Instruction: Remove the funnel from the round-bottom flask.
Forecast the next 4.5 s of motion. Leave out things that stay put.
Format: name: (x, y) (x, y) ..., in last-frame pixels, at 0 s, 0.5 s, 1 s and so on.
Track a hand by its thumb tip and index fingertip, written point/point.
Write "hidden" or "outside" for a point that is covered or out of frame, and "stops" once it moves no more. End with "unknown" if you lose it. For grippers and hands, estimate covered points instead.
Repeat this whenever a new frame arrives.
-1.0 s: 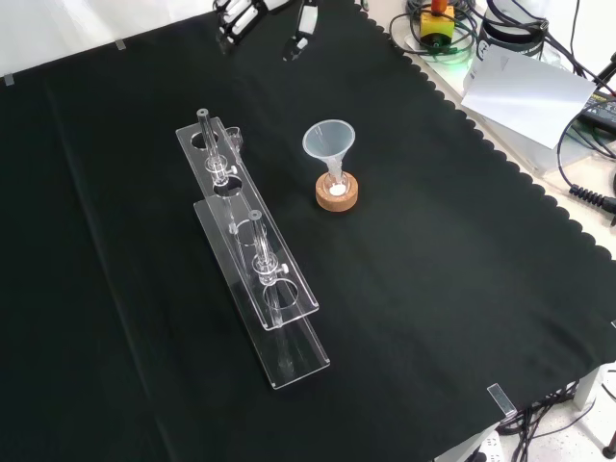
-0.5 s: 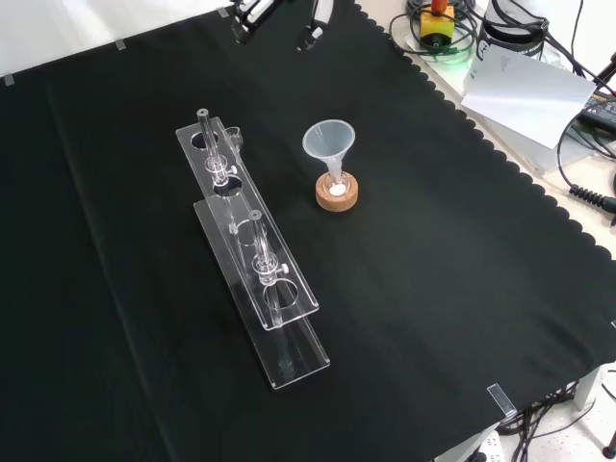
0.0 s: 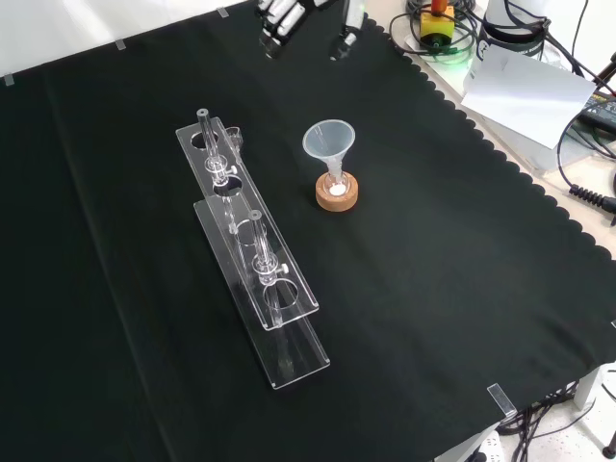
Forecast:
translucent plastic funnel: (329, 144) (329, 144) (329, 144) (329, 144) (329, 144) (329, 144) (332, 144) (335, 144) (332, 126) (328, 105)
white five-fingered robot hand: (335, 58)/(272, 56) (364, 79)/(287, 85) (378, 103)/(294, 120) (379, 120)/(298, 142) (375, 127)/(296, 151) (371, 133)/(293, 158) (370, 136)/(298, 162) (369, 140)/(304, 166) (365, 126)/(303, 144) (363, 108)/(298, 121)

